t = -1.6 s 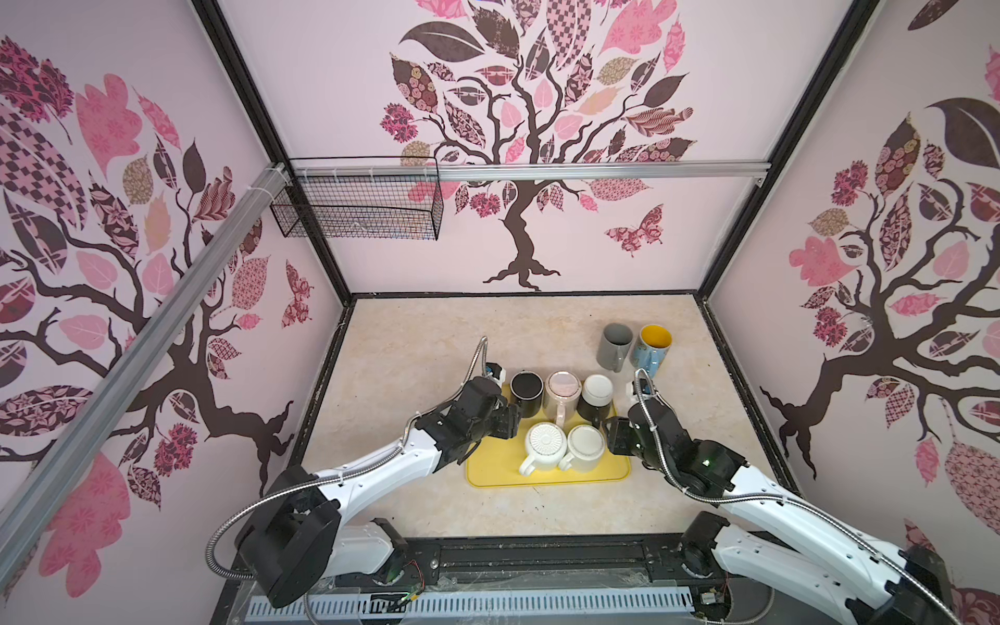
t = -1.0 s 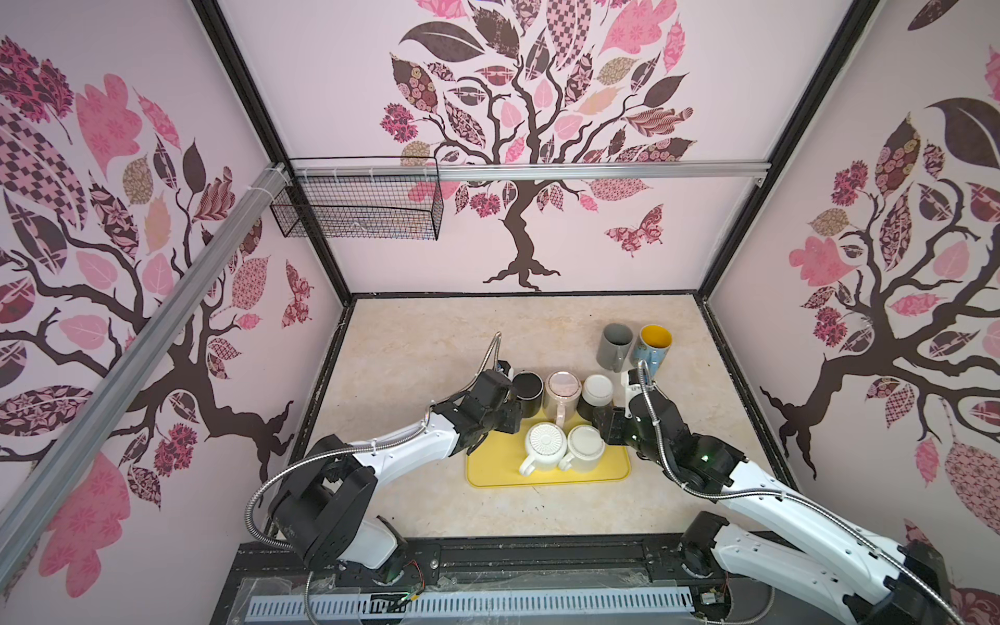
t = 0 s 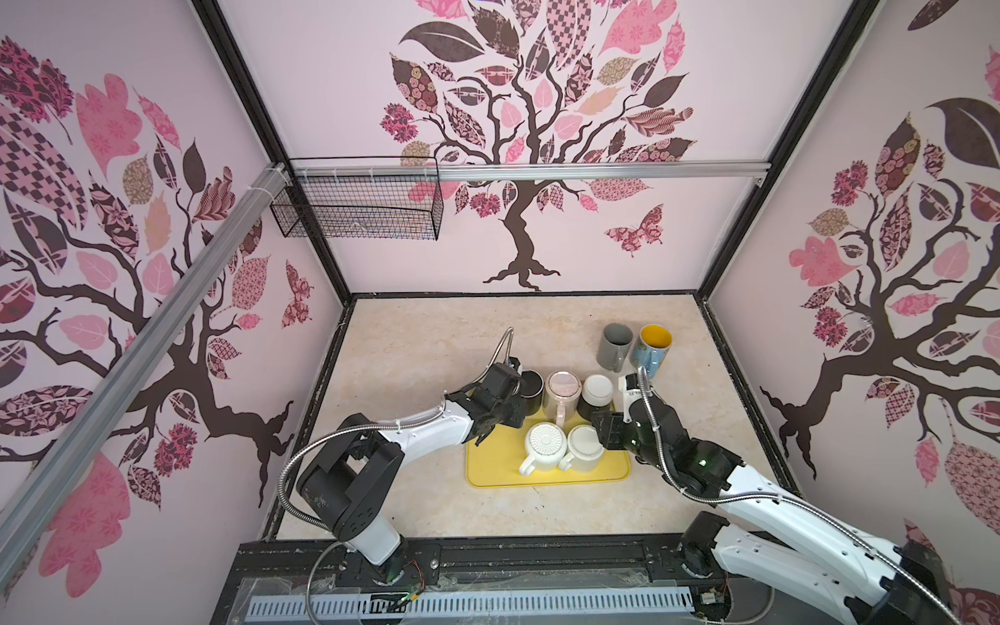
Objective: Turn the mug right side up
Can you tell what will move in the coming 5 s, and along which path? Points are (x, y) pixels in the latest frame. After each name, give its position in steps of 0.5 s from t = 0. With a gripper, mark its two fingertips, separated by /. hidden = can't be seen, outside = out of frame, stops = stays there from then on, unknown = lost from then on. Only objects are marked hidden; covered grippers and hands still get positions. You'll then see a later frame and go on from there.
black mug: (527, 394) (525, 392) (518, 390) (505, 384) (505, 357) (510, 336) (531, 335) stops
left gripper: (520, 402)/(523, 413) (520, 404)/(523, 411) (517, 404)/(520, 408) (506, 400)/(509, 405) (505, 378)/(508, 383) (509, 360)/(510, 365) (527, 357)/(527, 362) (530, 354)/(530, 359) (531, 361)/(531, 366) stops
right gripper: (594, 427)/(595, 414) (593, 427)/(594, 414) (590, 425)/(592, 413) (581, 420)/(584, 408) (569, 413)/(571, 402) (558, 405)/(559, 395) (550, 397)/(550, 387) (551, 388)/(551, 379) (547, 375)/(547, 366) (541, 369)/(541, 359) (537, 362)/(537, 358)

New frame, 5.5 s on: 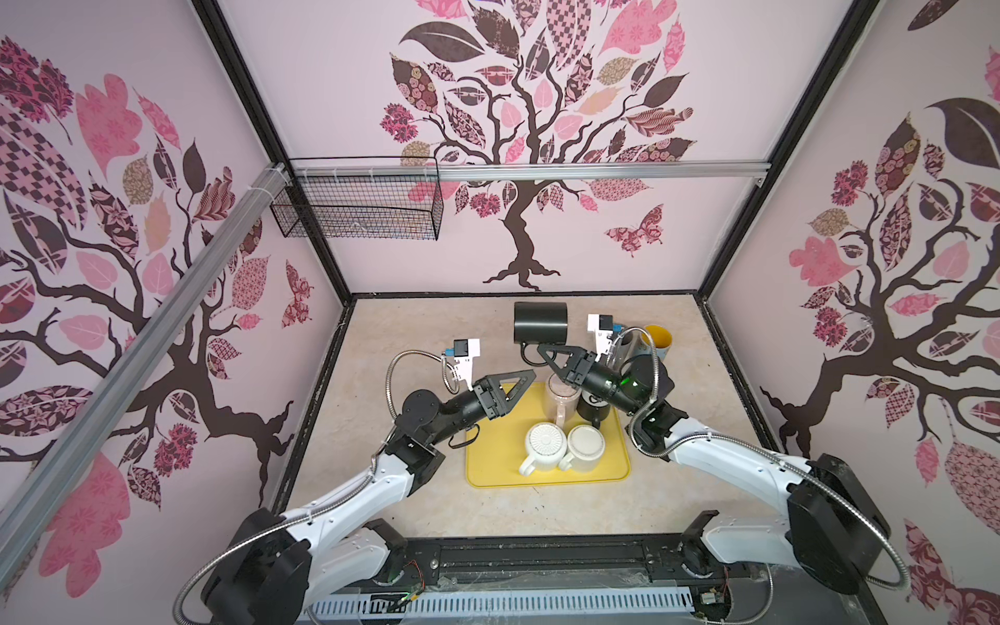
black mug: (541, 325) (544, 330) (567, 308) (578, 317) (577, 329) (581, 343) stops
left gripper: (531, 372)/(531, 380) (486, 377)/(489, 386) (488, 392)/(489, 406) (493, 397)/(491, 412) (496, 399)/(493, 413) (497, 400)/(494, 414) (497, 400)/(494, 414) (497, 400)/(494, 414) (498, 401)/(495, 415) (513, 419)/(509, 436) (515, 427)/(509, 444)
right gripper: (541, 352)/(541, 347) (544, 355)/(544, 350) (564, 332)/(567, 328) (575, 337)/(578, 333) (575, 347)/(578, 344) (578, 360)/(581, 357) (579, 365)/(584, 362) (578, 366)/(587, 362) (581, 353)/(591, 349) (581, 371)/(586, 360) (584, 398)/(587, 385)

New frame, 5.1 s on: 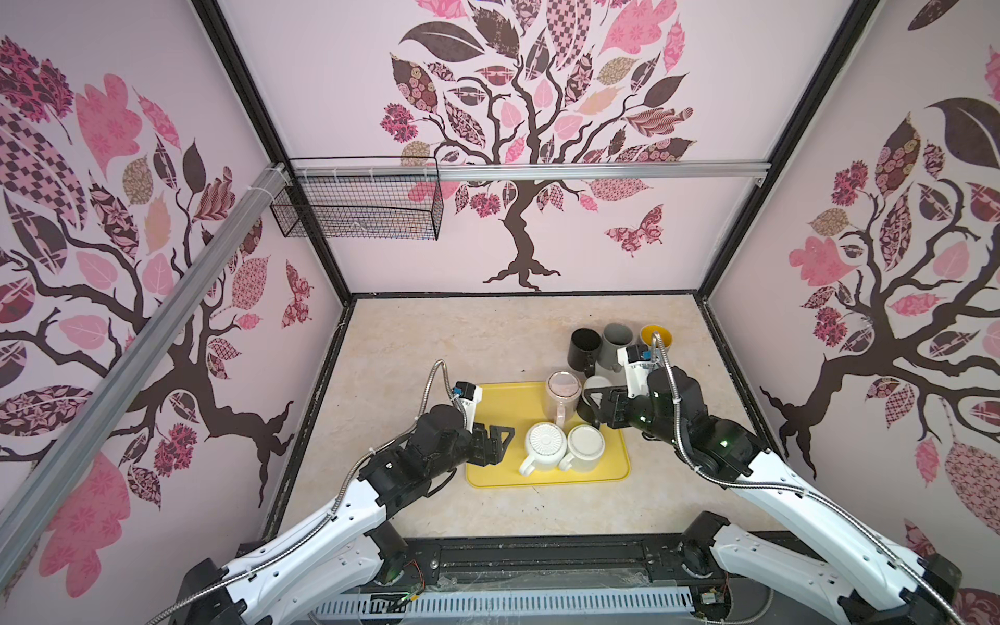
white mug: (544, 447) (544, 447) (544, 447) (544, 447) (544, 447) (544, 447) (544, 446) (543, 444) (541, 441) (530, 426) (516, 392)
left gripper: (514, 428)/(508, 445) (525, 458)/(521, 473) (527, 462)/(525, 476) (528, 460)/(527, 474) (528, 459)/(528, 473) (530, 459)/(530, 472) (530, 460)/(532, 469) (531, 460)/(533, 466) (530, 458)/(532, 463) (522, 447)/(523, 452) (513, 416)/(514, 422)
right gripper: (584, 403)/(587, 391) (584, 414)/(587, 402) (581, 417)/(584, 405) (581, 418)/(584, 405) (581, 419)/(584, 406) (581, 419)/(584, 406) (581, 419)/(584, 406) (581, 419)/(584, 406) (581, 419)/(584, 407) (579, 421)/(582, 409) (568, 420)/(571, 409)

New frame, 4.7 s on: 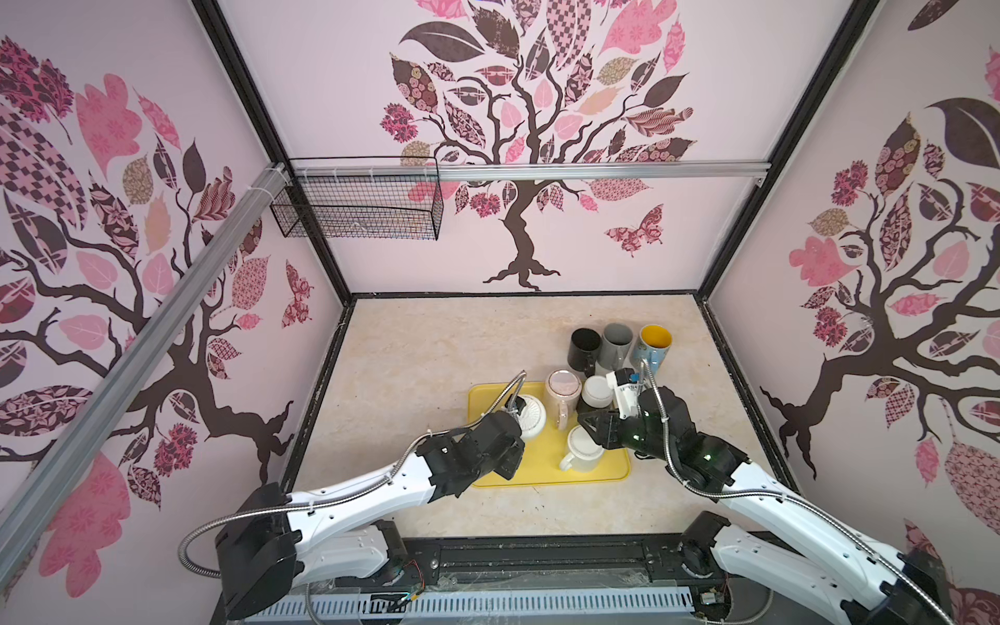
white mug: (525, 419) (509, 373) (527, 371) (537, 370) (541, 370) (544, 371) (545, 372) (545, 373) (550, 376) stops
left gripper: (517, 441)/(519, 445) (509, 400)/(511, 406) (527, 397)/(528, 403) (537, 396)/(537, 402) (540, 396)/(540, 403) stops
right gripper: (578, 422)/(581, 409) (561, 419)/(564, 409) (556, 410)/(559, 400) (553, 405)/(555, 396) (550, 404)/(552, 395) (548, 403)/(550, 394) (548, 404)/(550, 395) (548, 405)/(550, 395) (552, 408)/(553, 399) stops

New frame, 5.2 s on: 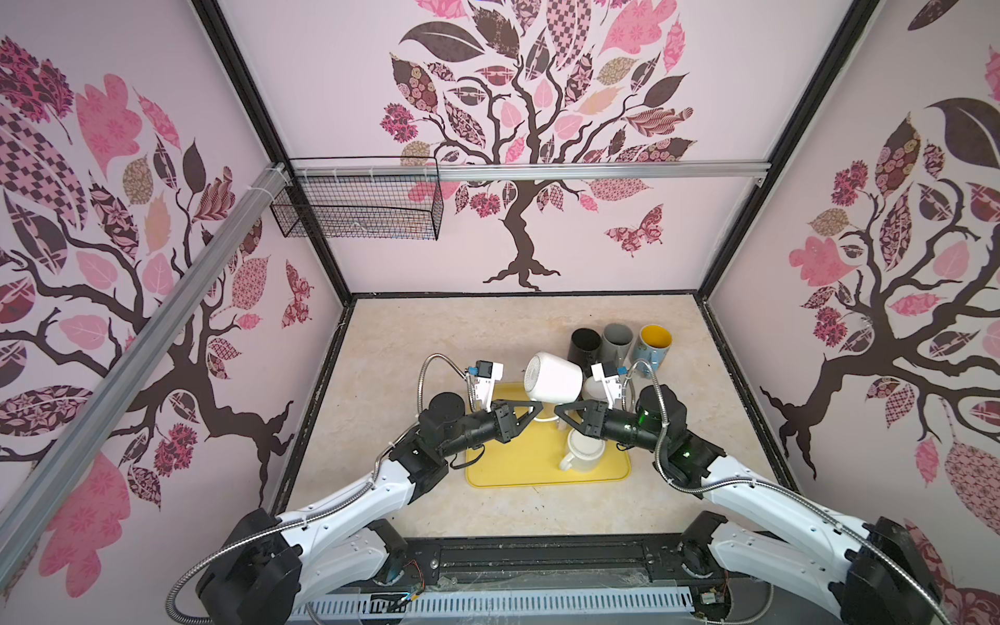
white mug: (553, 381) (543, 382) (524, 382) (519, 381) (514, 384) (512, 384) (508, 384) (500, 384) (501, 373) (505, 355) (520, 333)
left gripper: (542, 403)/(542, 408) (539, 404)/(539, 409) (533, 406)/(533, 411) (527, 408)/(527, 412) (520, 411)/(520, 416) (519, 411)/(519, 416) (514, 410)/(514, 416) (505, 409)/(504, 417) (501, 403)/(499, 414) (499, 394)/(496, 408) (496, 396)/(492, 411)
right gripper: (555, 411)/(556, 403) (554, 403)/(556, 394) (552, 388)/(556, 378) (545, 391)/(549, 381) (533, 405)/(534, 395) (521, 411)/(523, 401) (512, 412)/(513, 404) (504, 411)/(505, 406) (505, 399)/(506, 395) (510, 382)/(511, 377) (521, 357)/(523, 353)

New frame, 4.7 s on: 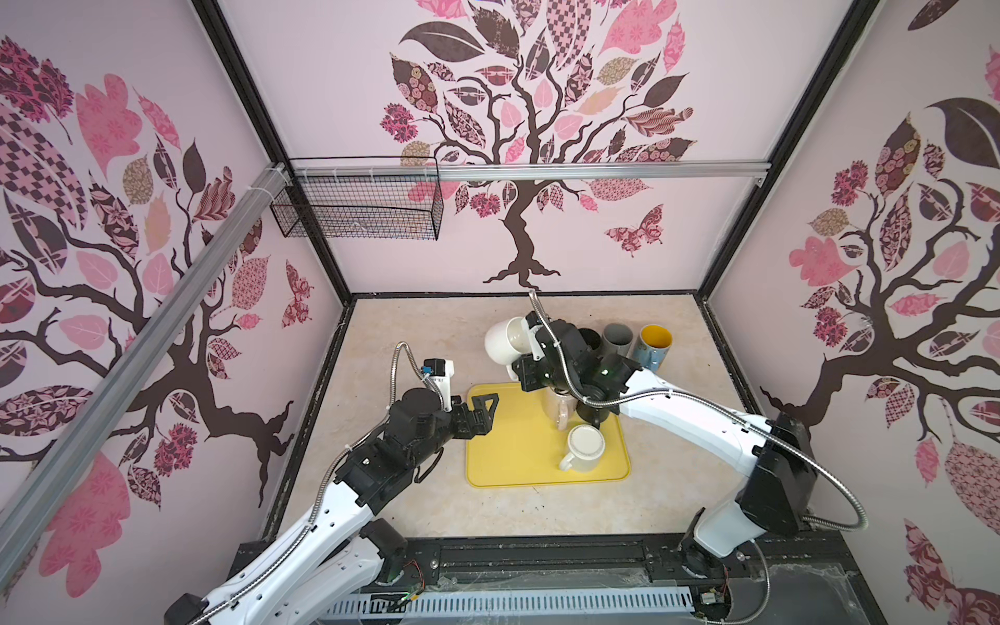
white mug: (509, 342) (525, 329) (539, 329) (547, 344) stops
left gripper: (497, 394)/(494, 408) (495, 398)/(492, 413) (495, 401)/(492, 416) (498, 404)/(494, 418) (499, 405)/(495, 419) (500, 405)/(496, 420) (501, 405)/(497, 421) (504, 409)/(500, 425) (527, 421)/(522, 438) (551, 412)/(546, 428) (566, 404)/(562, 421)
right gripper: (512, 369)/(514, 364) (525, 351)/(528, 347) (536, 348)/(540, 345) (542, 361)/(547, 357) (544, 363)/(549, 360) (545, 364)/(552, 361) (546, 358)/(557, 354) (554, 352)/(565, 347) (582, 376)/(590, 365) (594, 392)/(599, 380) (596, 399)/(601, 387)

